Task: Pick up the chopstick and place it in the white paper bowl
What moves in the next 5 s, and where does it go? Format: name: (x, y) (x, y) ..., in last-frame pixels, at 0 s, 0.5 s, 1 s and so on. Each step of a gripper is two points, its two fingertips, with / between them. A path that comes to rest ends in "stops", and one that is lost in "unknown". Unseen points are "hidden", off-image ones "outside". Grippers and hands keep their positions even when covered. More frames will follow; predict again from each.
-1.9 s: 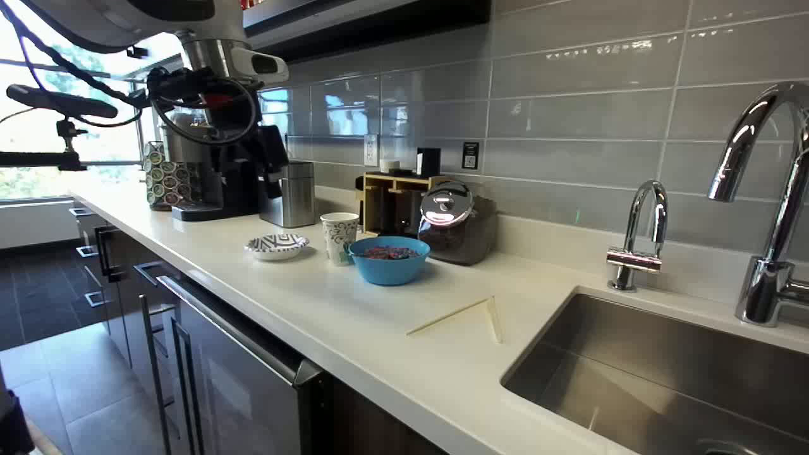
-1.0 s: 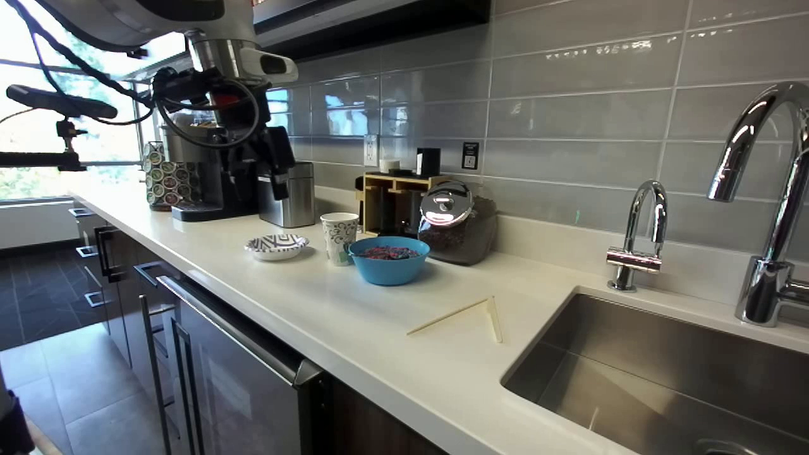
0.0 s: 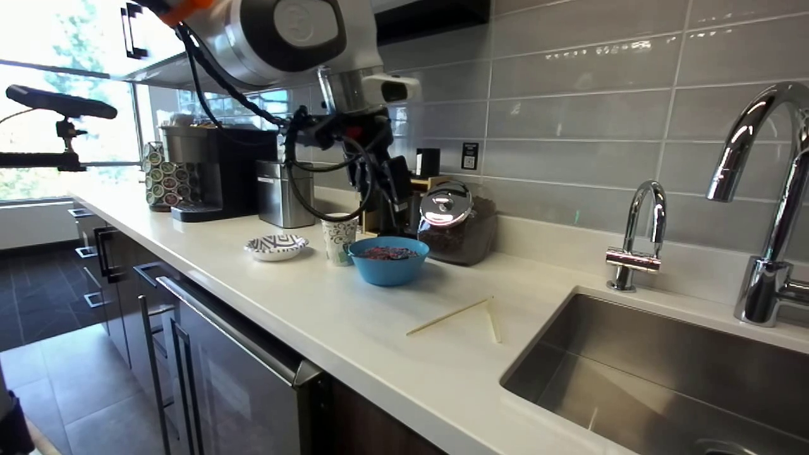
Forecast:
light wooden chopstick: (449, 315) (449, 315) (449, 315) (449, 315) (448, 314) (445, 307) (435, 264) (354, 201) (267, 174) (244, 176) (240, 182)
gripper: (402, 223)/(373, 212) (434, 258)/(404, 245) (451, 289)/(421, 274) (455, 314)/(436, 303) (448, 317)/(437, 311) (439, 308)/(437, 307) (429, 265)/(427, 264) (361, 201)/(359, 201) (273, 171)/(270, 171) (246, 179)/(243, 179) (244, 182)/(241, 182)

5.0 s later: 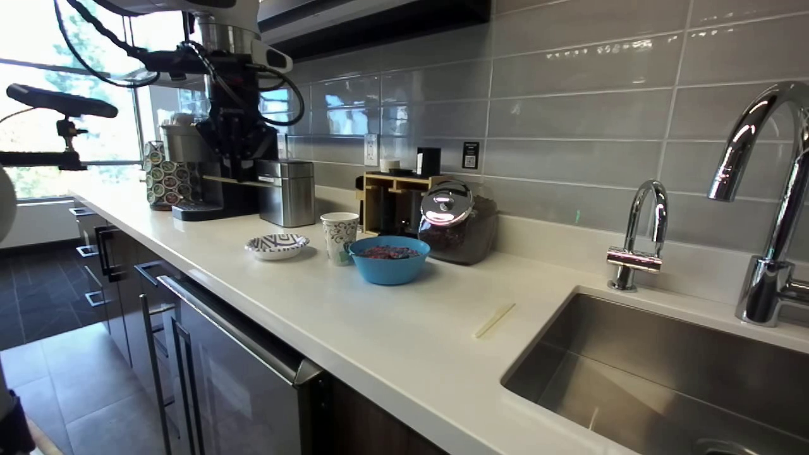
light wooden chopstick: (240, 182) (234, 214) (246, 224) (257, 231) (266, 237) (271, 242) stops
gripper: (244, 182)/(241, 182) (236, 214)/(233, 214) (243, 226)/(240, 226) (260, 230)/(257, 230) (272, 236)/(269, 236) (272, 241)/(269, 241) stops

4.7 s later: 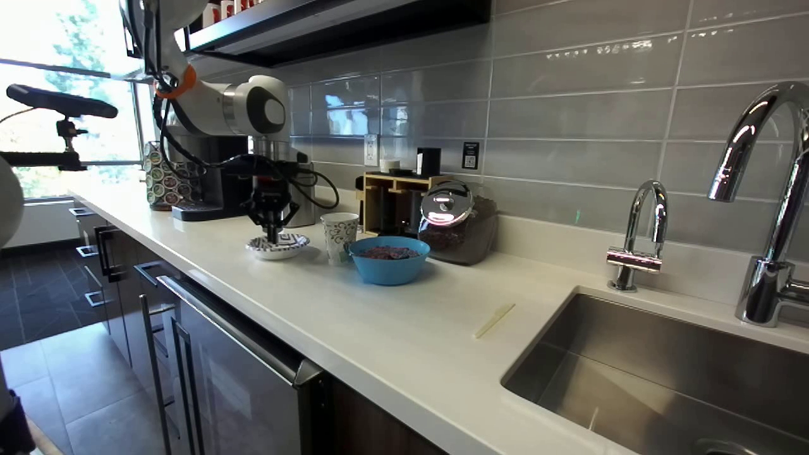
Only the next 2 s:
gripper: (276, 242)/(273, 242) (276, 245)/(273, 245) (283, 246)/(269, 246) (291, 236)/(256, 236) (280, 178)/(243, 178)

